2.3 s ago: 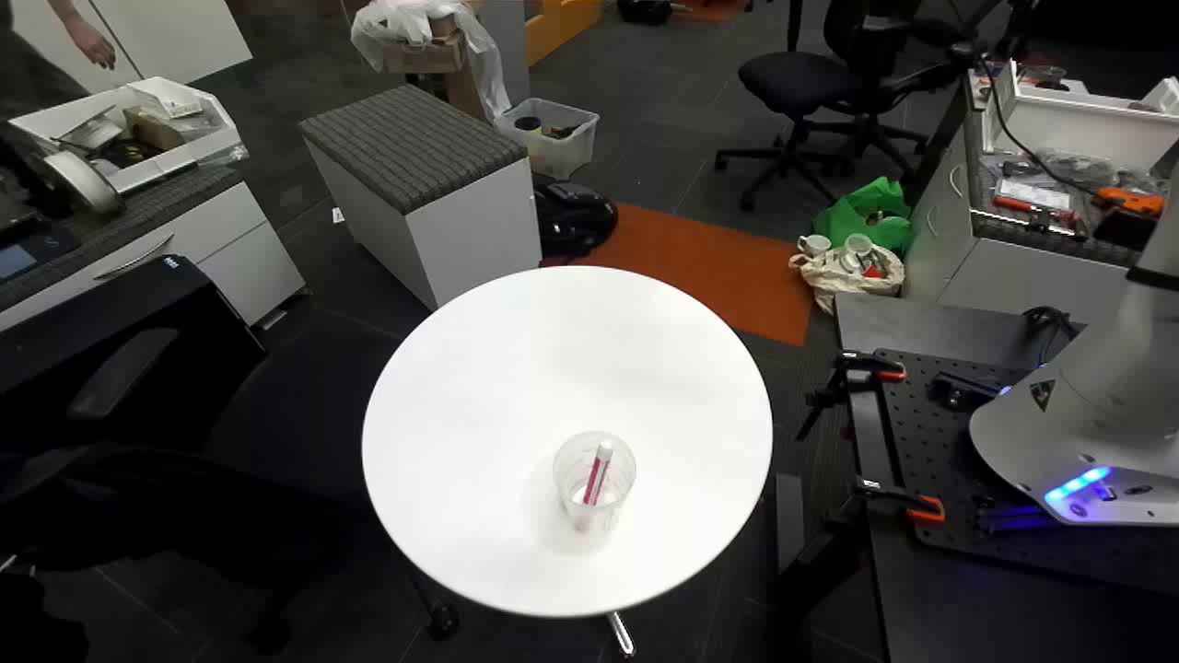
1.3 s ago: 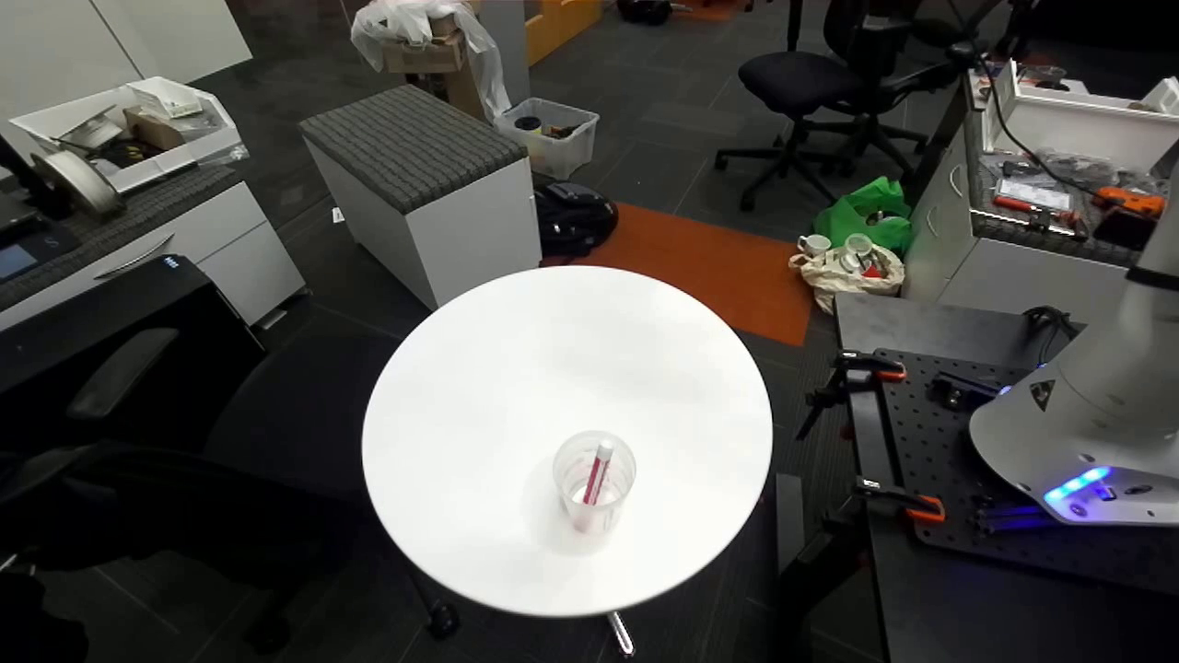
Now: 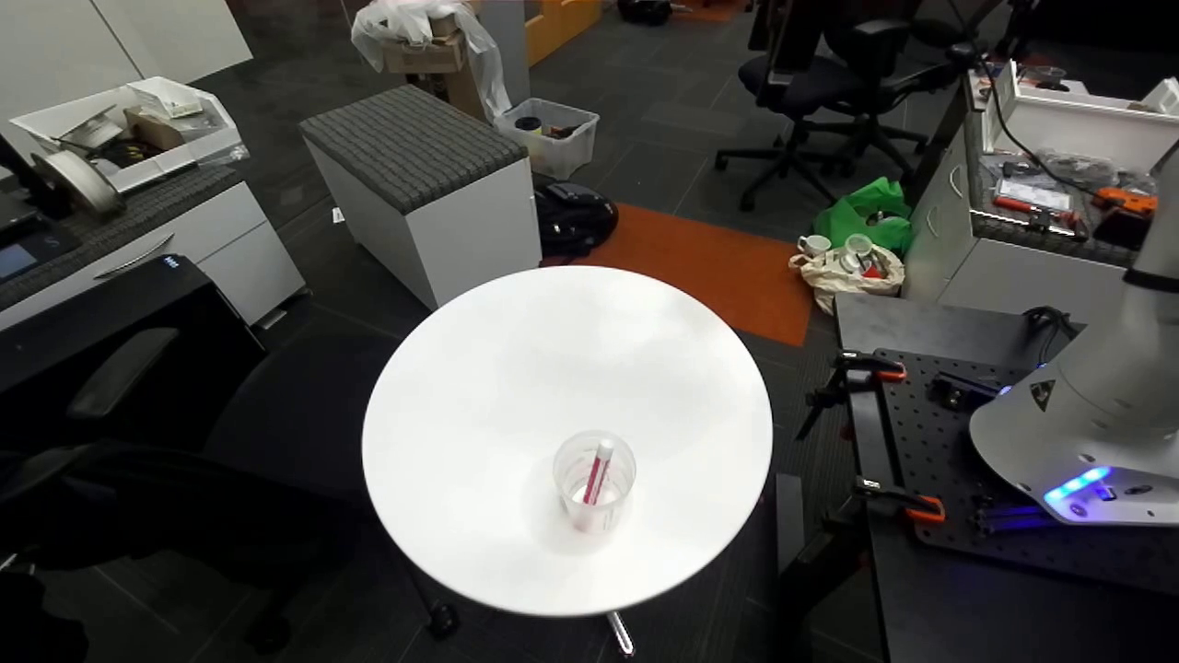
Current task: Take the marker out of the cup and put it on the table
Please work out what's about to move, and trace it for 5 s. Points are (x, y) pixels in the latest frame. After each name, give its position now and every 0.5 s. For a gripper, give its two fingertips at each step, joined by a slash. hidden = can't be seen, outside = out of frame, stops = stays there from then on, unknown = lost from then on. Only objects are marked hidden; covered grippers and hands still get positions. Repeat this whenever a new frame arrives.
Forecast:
gripper: (754, 50)/(764, 102) (720, 68)/(744, 131) (677, 108)/(726, 168) (642, 147)/(708, 198) (615, 193)/(692, 232) (593, 240)/(678, 265) (585, 255)/(670, 278) (591, 258)/(675, 281) (584, 279)/(669, 298) (539, 327)/(625, 346) (542, 370)/(629, 387)

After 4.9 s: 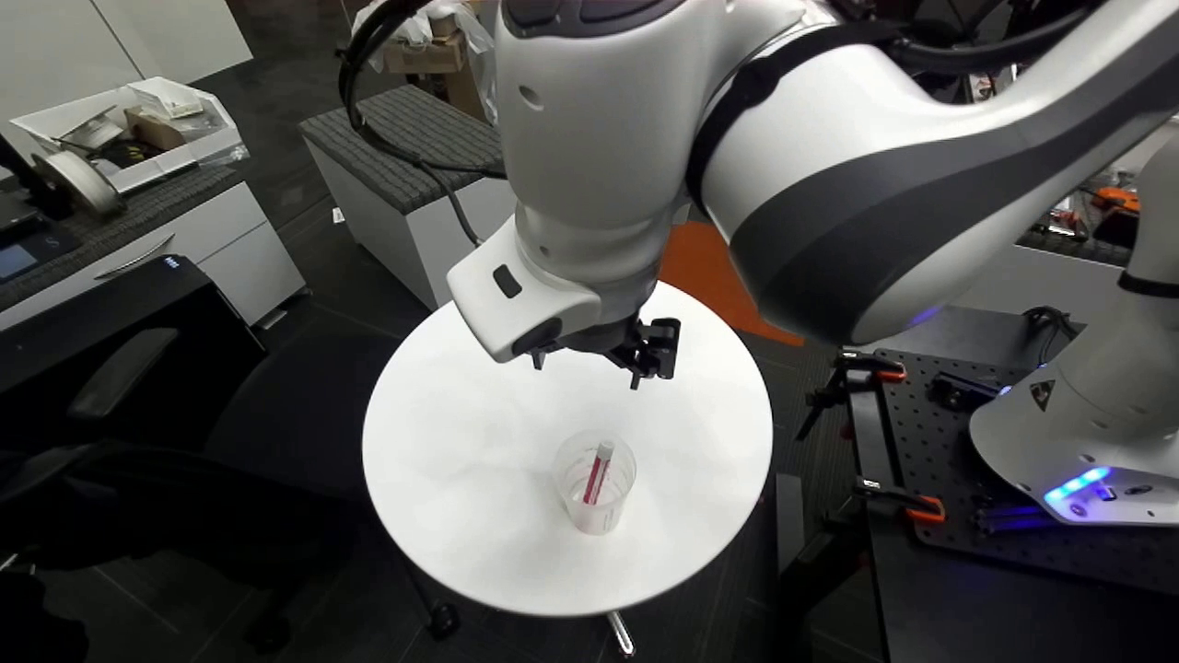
gripper: (541, 361)/(628, 377) (548, 392)/(630, 407) (563, 423)/(629, 435) (564, 443)/(615, 455) (570, 453)/(607, 464) (573, 462)/(612, 476) (577, 464)/(611, 478) (579, 455)/(610, 470) (581, 446)/(609, 460) stops

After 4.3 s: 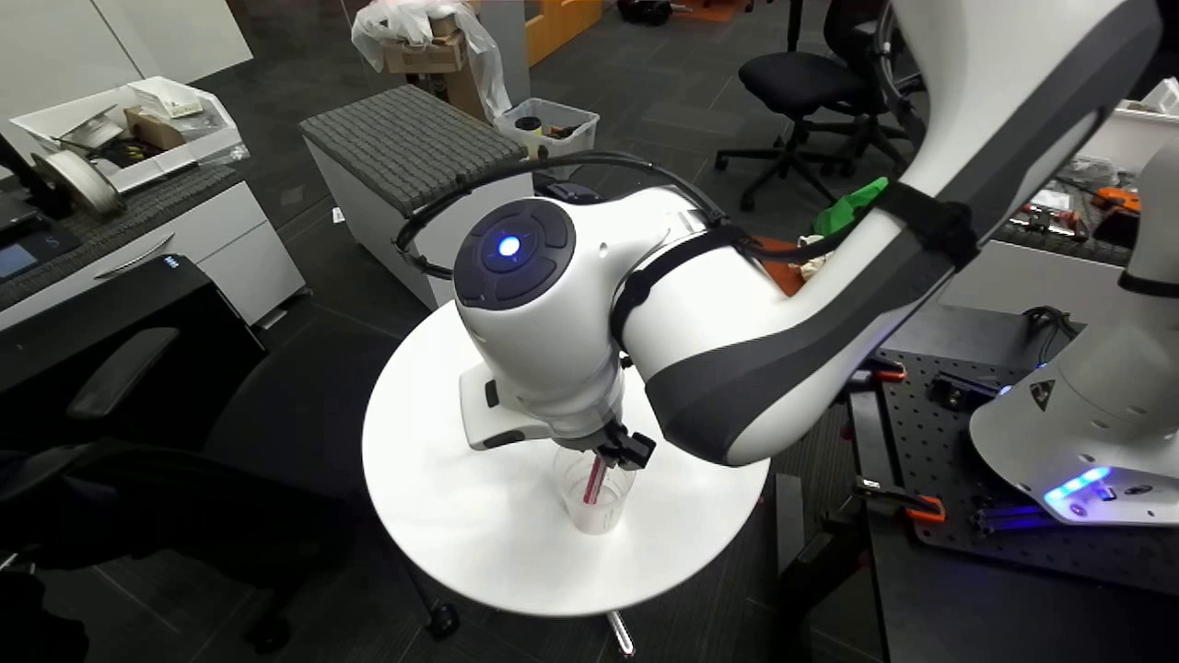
red marker: (593, 484) (594, 484) (595, 484) (594, 483) (592, 481) (589, 479) (587, 475) (598, 456) (619, 428) (632, 384) (628, 331)
gripper: (584, 445)/(611, 459) (587, 450)/(615, 464) (589, 450)/(616, 464) (594, 453)/(607, 460) (591, 452)/(604, 459) (589, 452)/(602, 459) (586, 446)/(599, 454) (602, 433)/(615, 442) (629, 401)/(644, 410) (649, 351)/(662, 362) (647, 295)/(655, 306)

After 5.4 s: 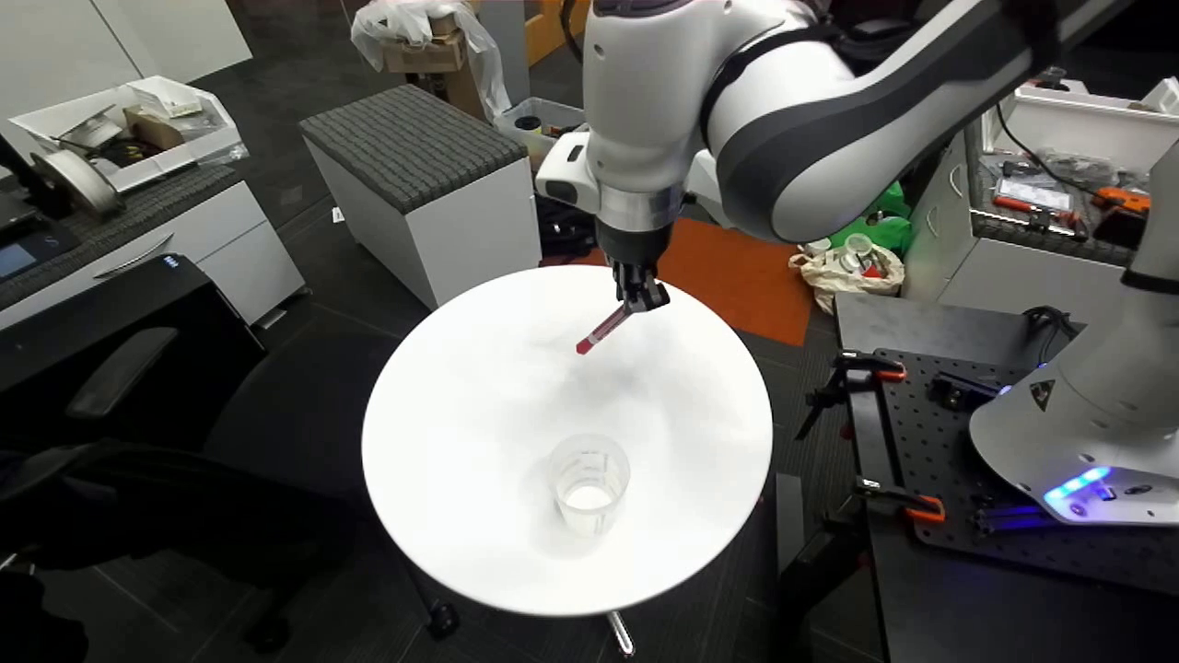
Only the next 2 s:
red marker: (606, 326) (575, 343) (582, 333) (591, 321) (601, 309)
gripper: (623, 299)/(629, 310) (593, 326)/(596, 337) (577, 322)/(578, 355) (568, 313)/(570, 370) (528, 323)/(543, 384)

